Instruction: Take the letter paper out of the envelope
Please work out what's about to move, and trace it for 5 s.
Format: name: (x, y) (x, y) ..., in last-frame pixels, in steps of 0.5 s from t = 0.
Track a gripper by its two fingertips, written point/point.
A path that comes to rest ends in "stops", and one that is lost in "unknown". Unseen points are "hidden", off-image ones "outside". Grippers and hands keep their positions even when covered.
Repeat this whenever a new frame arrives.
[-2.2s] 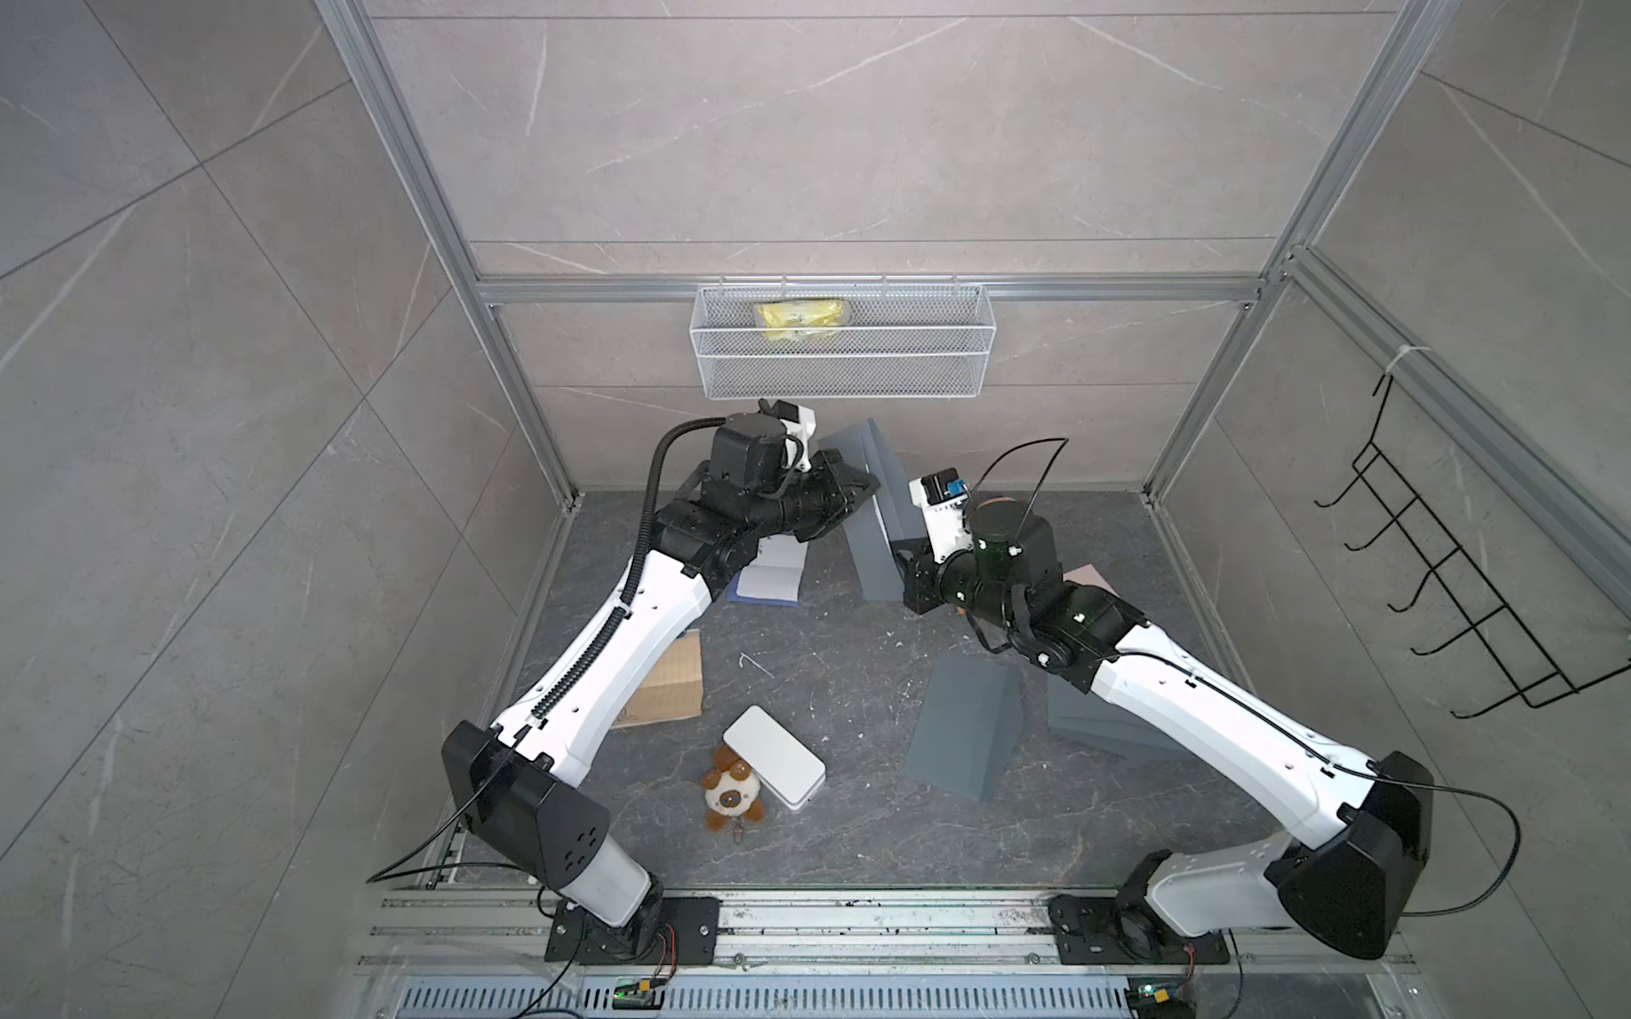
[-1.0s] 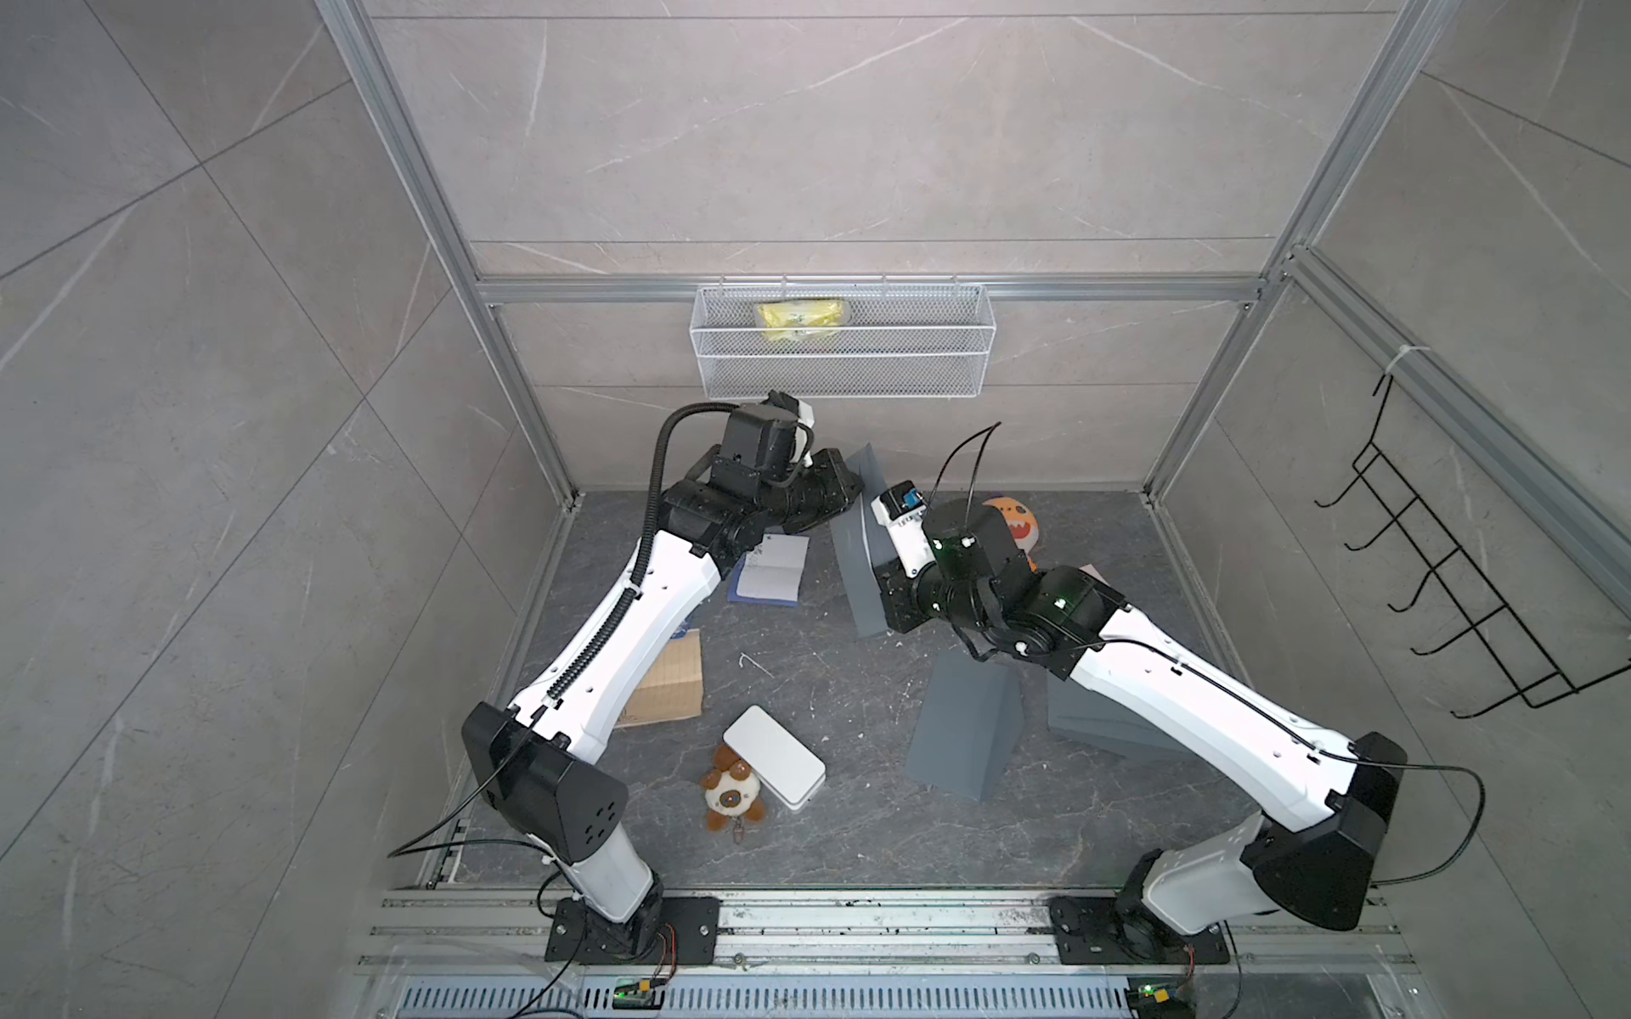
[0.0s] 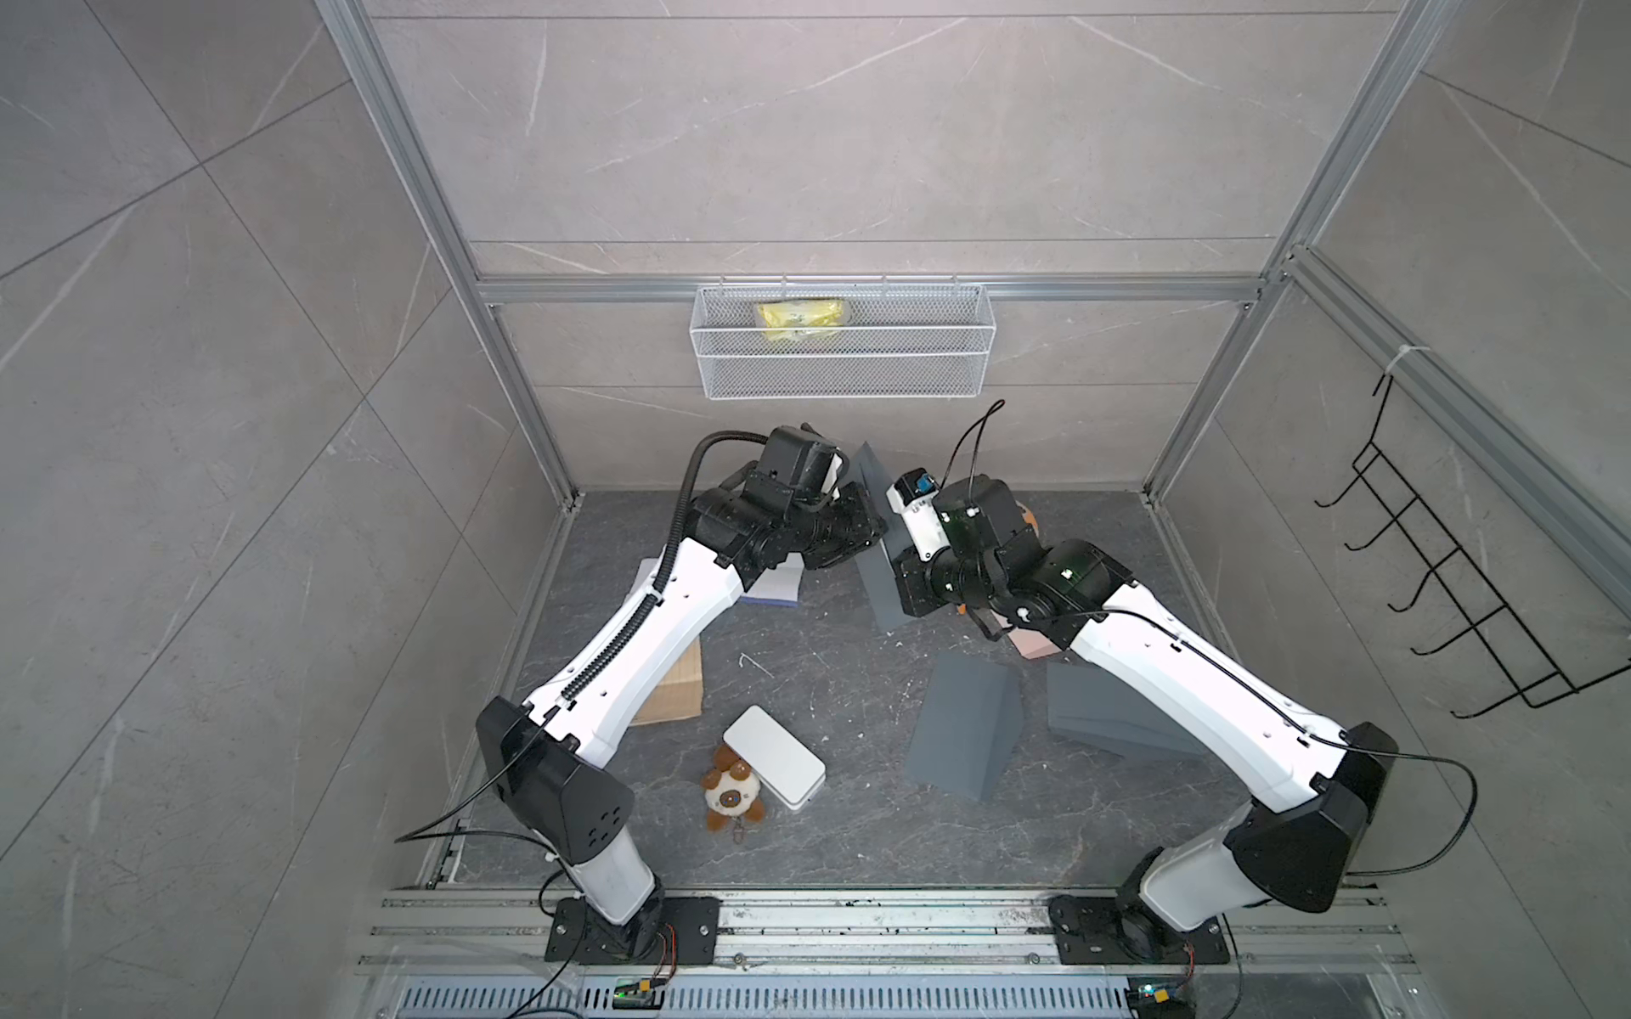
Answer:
grey envelope: (882, 538) (886, 545) (889, 551) (884, 557) (882, 564) (879, 568) (879, 570) (879, 573) stops
robot's left gripper: (880, 530)/(887, 526) (867, 541)/(883, 534) (859, 545)/(866, 542) (860, 549)/(860, 548) (865, 549)/(866, 548) (867, 550)/(867, 550) (868, 554)/(869, 554) (879, 555)/(885, 550) (868, 541)/(869, 541) (854, 521)/(854, 521) (860, 519)/(861, 518)
robot's right gripper: (893, 567)/(895, 566) (896, 569)/(898, 569) (899, 569)/(901, 568) (895, 575)/(897, 574) (894, 579)/(895, 578) (889, 582)/(890, 581) (889, 585)/(891, 584) (892, 590)/(894, 590) stops

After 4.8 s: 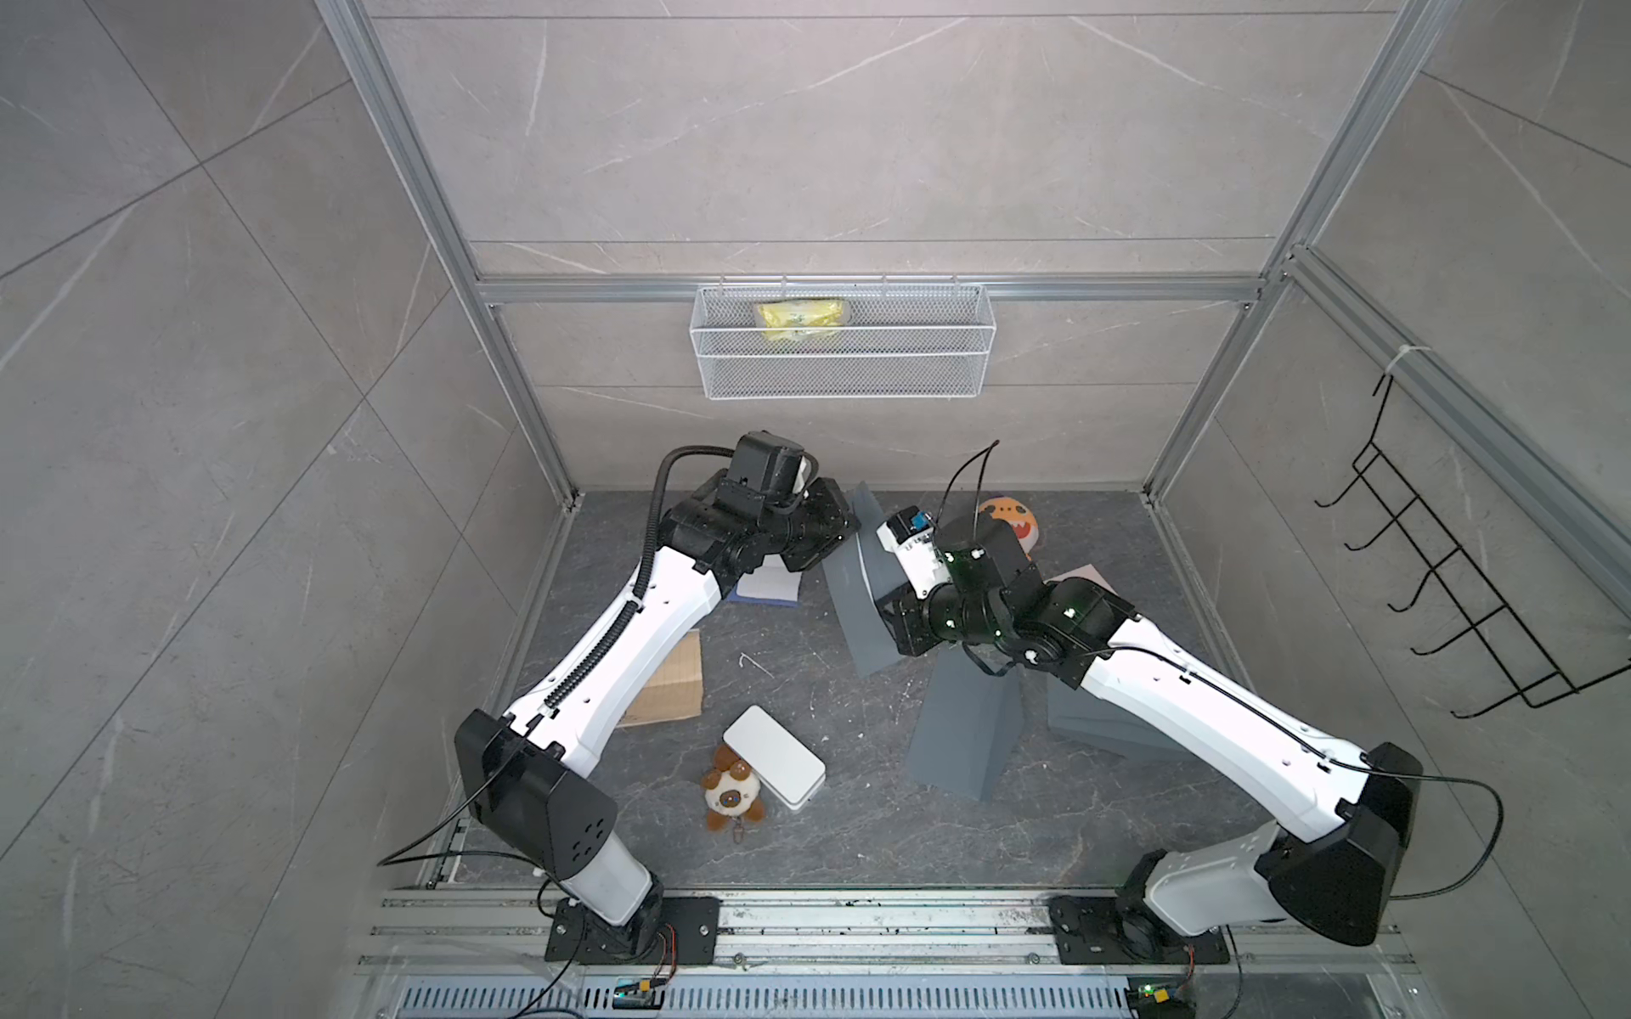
grey envelope: (864, 578) (870, 571) (877, 563) (883, 552) (891, 555) (890, 560) (885, 566) (873, 574) (861, 582) (855, 587) (854, 592)
robot's left gripper: (858, 522)/(858, 522) (859, 525)/(860, 524) (866, 529)/(871, 525) (896, 544)/(897, 543) (900, 556)/(901, 556) (896, 565)/(897, 565) (867, 561)/(878, 555) (836, 549)/(848, 544) (815, 532)/(828, 527) (805, 529)/(817, 525) (804, 540)/(818, 535)
robot's right gripper: (877, 606)/(878, 606) (889, 595)/(890, 594) (898, 592)/(900, 591) (898, 577)/(899, 576) (902, 581)/(903, 580) (906, 579)/(908, 578) (896, 586)/(898, 585) (884, 600)/(886, 599) (873, 607)/(874, 606) stops

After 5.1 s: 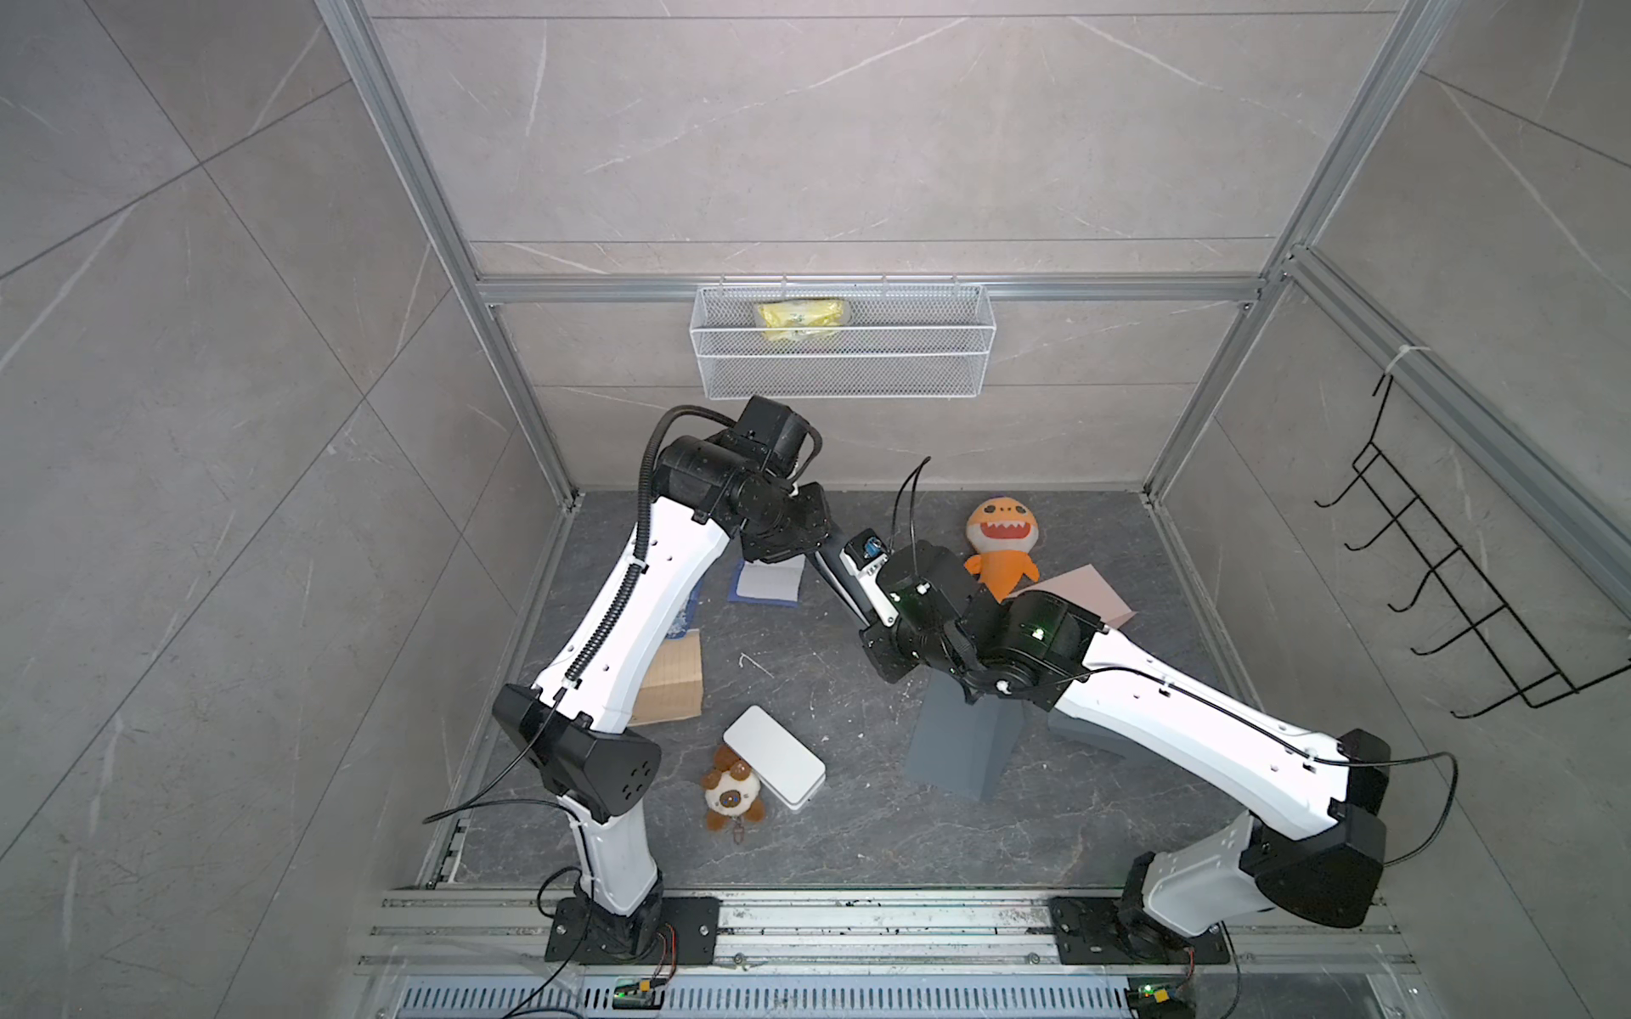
grey envelope: (854, 594) (856, 601) (856, 607) hidden hidden (847, 612) (839, 613) (857, 632) (870, 673) (858, 701) (851, 706)
robot's left gripper: (808, 543)/(822, 539) (818, 555)/(831, 550) (821, 557)/(832, 553) (817, 558)/(827, 553) (820, 552)/(820, 552) (818, 531)/(818, 531) (820, 512)/(820, 512) (822, 492)/(822, 492) (819, 501)/(819, 501) (812, 551)/(812, 551) (815, 553)/(815, 553)
robot's right gripper: (868, 617)/(870, 616) (874, 620)/(875, 619) (874, 616)/(875, 614) (864, 616)/(865, 614) (864, 613)/(866, 612) (850, 621)/(852, 619) (852, 631)/(853, 630) (869, 645)/(871, 644) (892, 699)/(893, 699) (879, 706)/(883, 709) (896, 704)/(917, 710)

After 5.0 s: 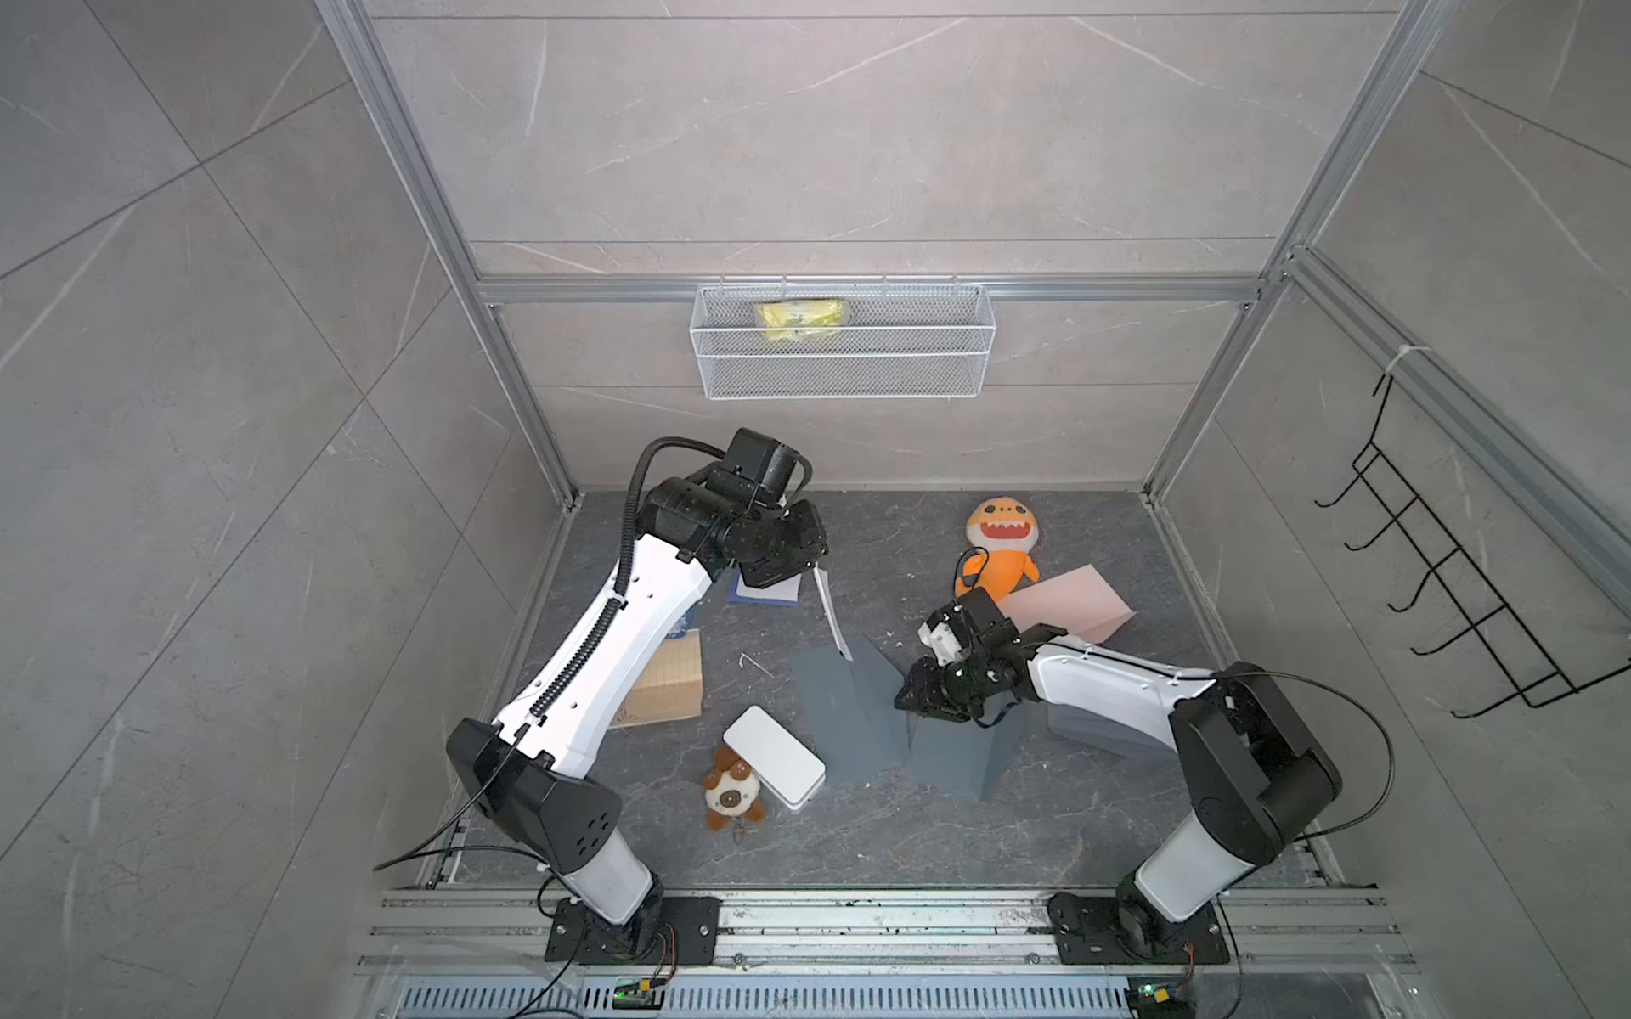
white letter paper with blue border: (833, 614) (823, 568) (844, 548) (844, 548) (845, 548) (846, 548) (846, 550) (850, 551) (856, 554) (869, 560) (884, 566)
robot's left gripper: (815, 553)/(815, 553) (794, 519)/(794, 519) (808, 505)/(808, 505) (809, 502)/(809, 502) (810, 505)/(811, 504) (811, 504)/(811, 504) (812, 507)/(812, 506) (814, 507)/(815, 507) (823, 513)/(823, 513) (833, 523)/(833, 523) (847, 537)/(847, 536)
robot's right gripper: (896, 704)/(917, 710) (894, 603)/(919, 626) (891, 556)/(895, 586) (890, 555)/(892, 581) (882, 567)/(884, 587) (884, 584)/(885, 600) (885, 577)/(885, 591) (882, 572)/(882, 584) (879, 568)/(878, 579) stops

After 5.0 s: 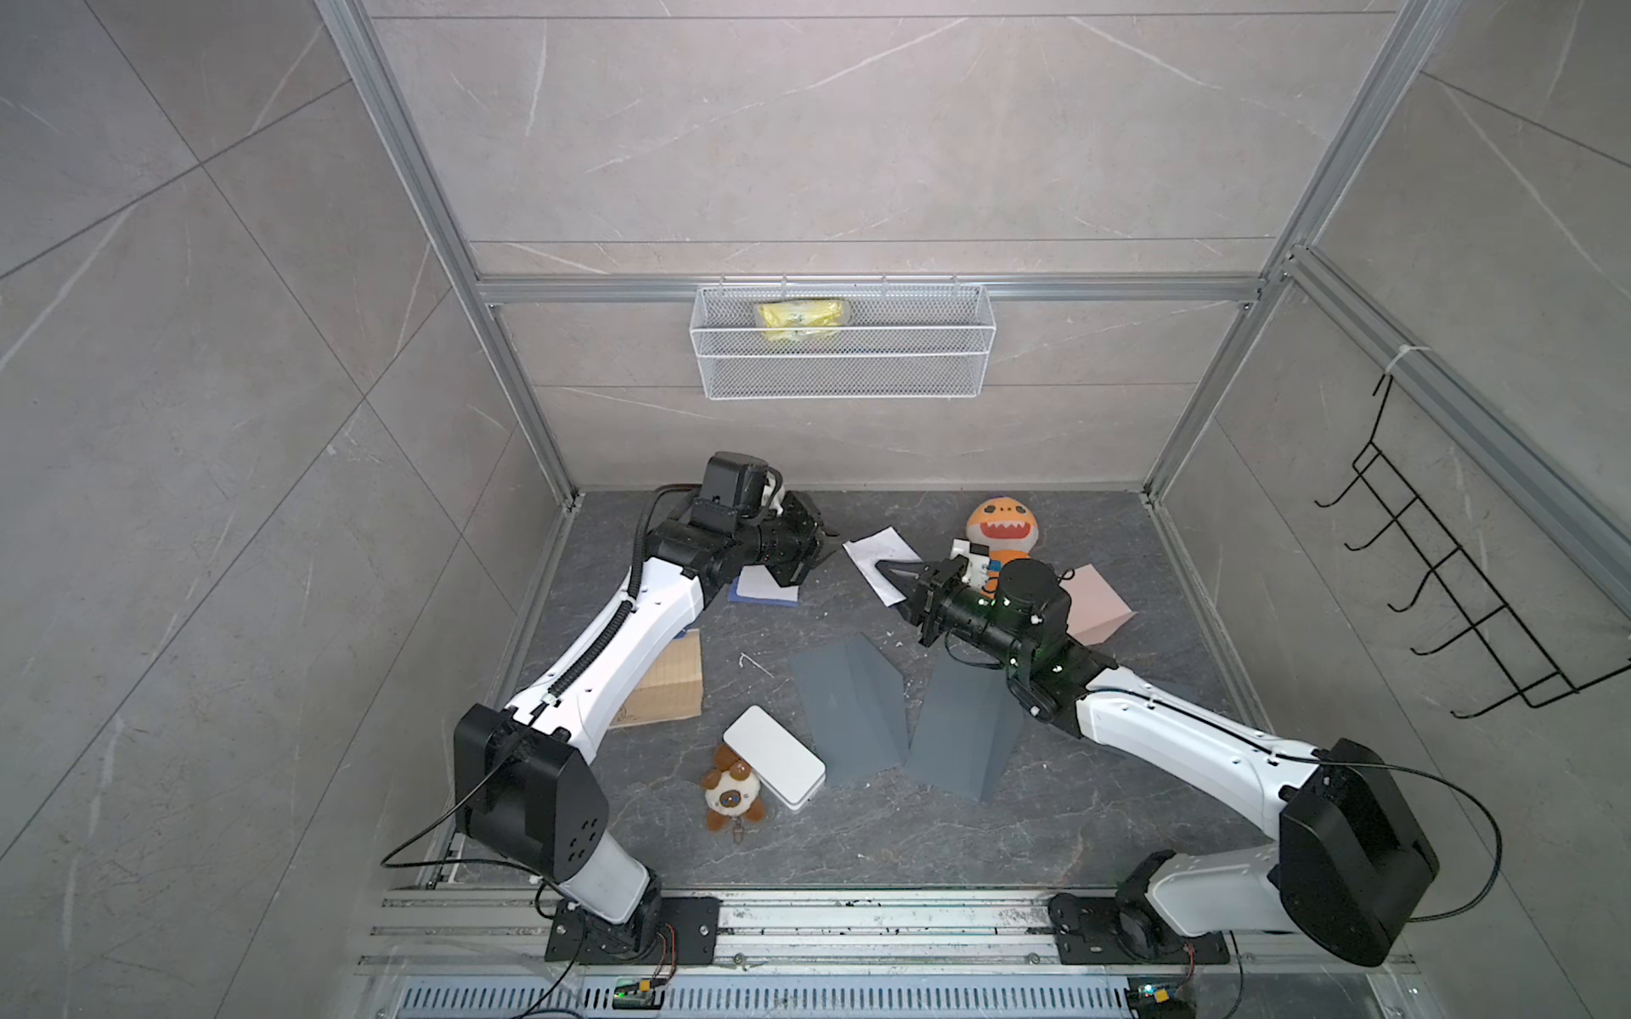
white letter paper with blue border: (884, 566) (900, 540) (884, 566) (877, 566) (868, 567) (860, 571) (854, 576) (844, 530) (866, 566) (882, 578) (882, 583)
robot's left gripper: (847, 537)/(847, 536) (828, 537)/(846, 504) (823, 557)/(837, 515) (834, 568)/(843, 531) (841, 560)/(844, 540) (843, 557)/(845, 547) (843, 547)/(843, 547) (822, 496)/(822, 496) (859, 534)/(859, 533) (869, 552)/(869, 552) (864, 561)/(868, 559)
robot's right gripper: (877, 564)/(876, 570) (892, 538)/(893, 539) (893, 578)/(894, 576) (871, 579)/(871, 577) (857, 589)/(857, 588) (856, 585)/(857, 583) (854, 597)/(860, 570) (903, 608)/(947, 571) (951, 611)/(991, 605) (976, 630)/(1015, 627) (977, 633)/(1018, 631)

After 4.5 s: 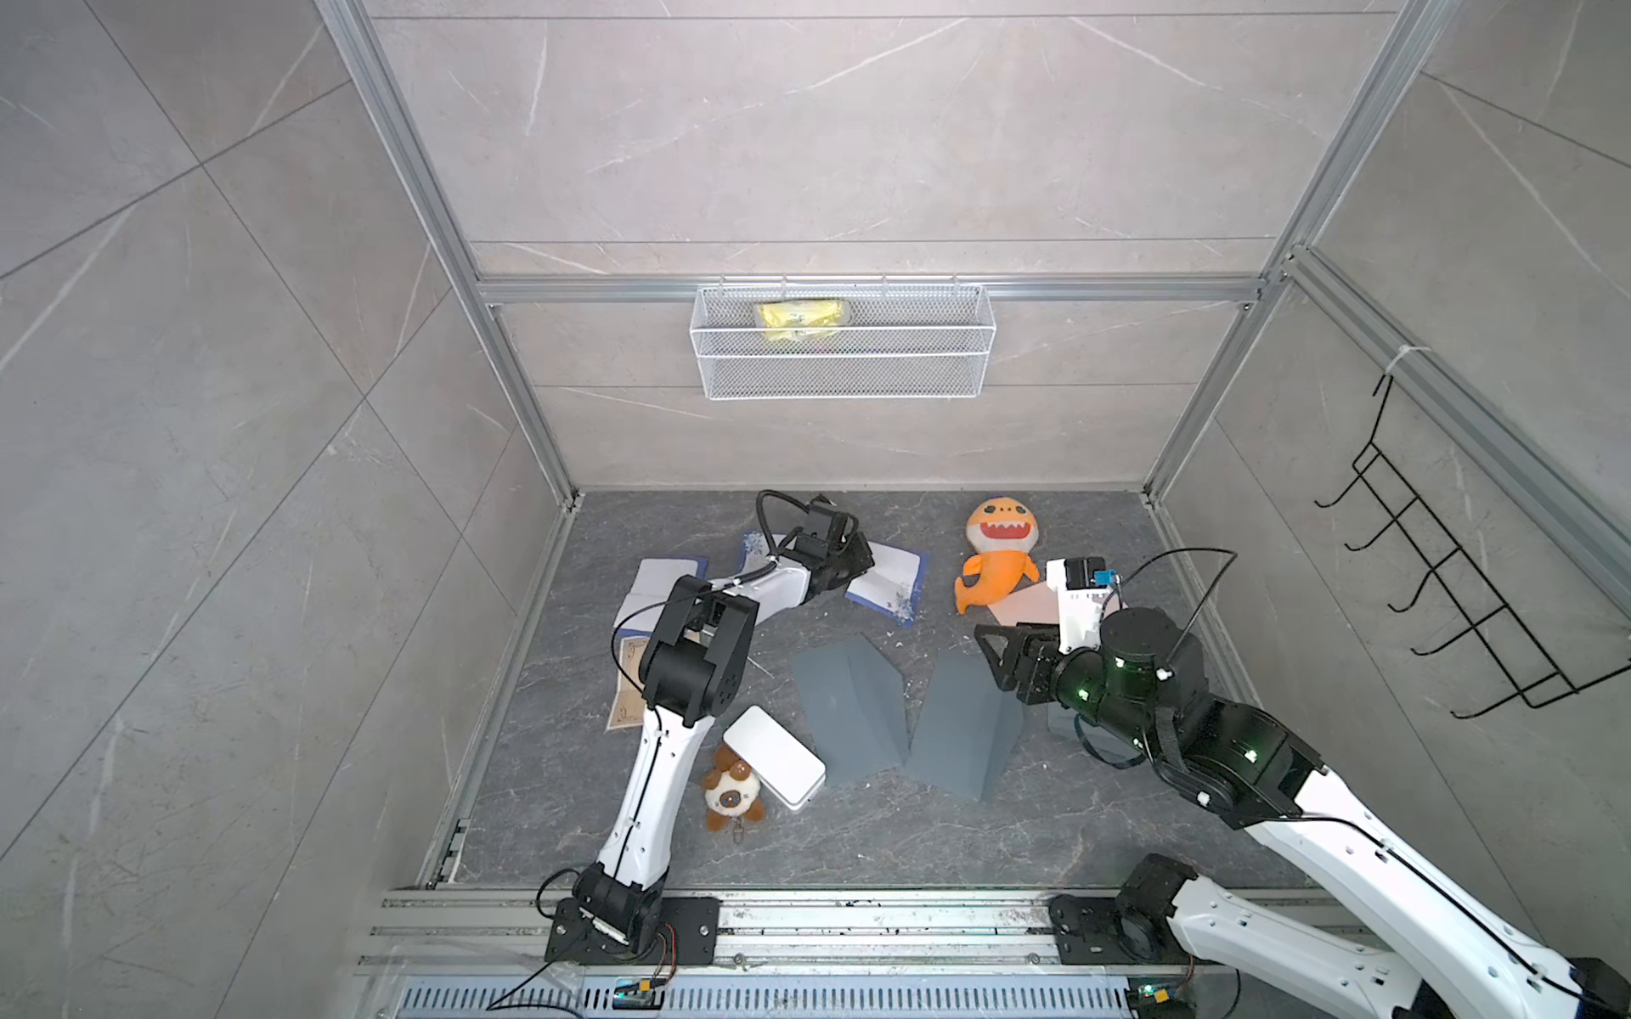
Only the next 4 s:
robot's left gripper: (868, 552)/(869, 552) (864, 561)/(868, 559) (845, 571)/(866, 559) (813, 541)/(860, 516) (703, 541)/(765, 516) (583, 656)/(647, 632) (596, 654)/(656, 636) (605, 667)/(664, 651) (606, 651)/(665, 635)
robot's right gripper: (976, 630)/(1015, 627) (977, 633)/(1018, 631) (977, 629)/(1024, 629) (980, 604)/(1050, 607) (1006, 540)/(1087, 536) (1049, 617)/(1119, 626) (1034, 632)/(1098, 635) (1033, 635)/(1095, 637) (1035, 620)/(1097, 623)

